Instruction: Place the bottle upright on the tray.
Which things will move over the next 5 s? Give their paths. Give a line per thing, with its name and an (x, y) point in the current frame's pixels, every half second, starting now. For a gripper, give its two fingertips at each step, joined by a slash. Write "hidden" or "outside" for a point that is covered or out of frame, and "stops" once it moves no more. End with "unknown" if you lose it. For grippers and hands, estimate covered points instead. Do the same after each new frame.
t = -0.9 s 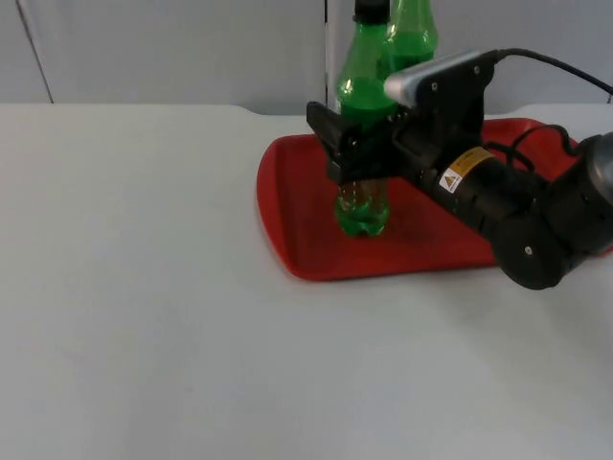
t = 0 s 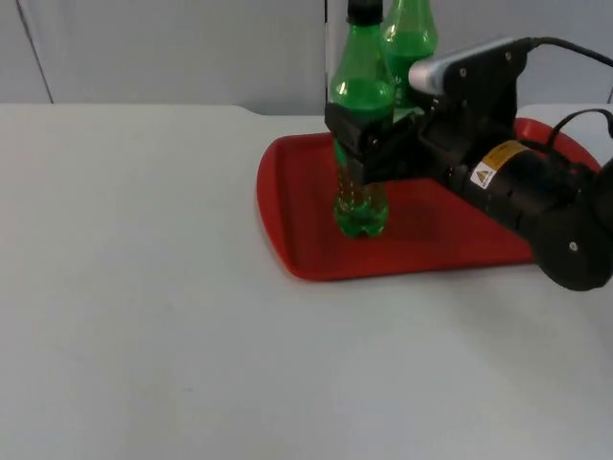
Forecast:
black robot gripper: (330, 113)/(393, 103) (383, 157)/(415, 148) (433, 188)/(441, 181) (473, 172)/(480, 164) (427, 144)/(428, 128) (556, 195)/(553, 174) outside outside outside outside outside

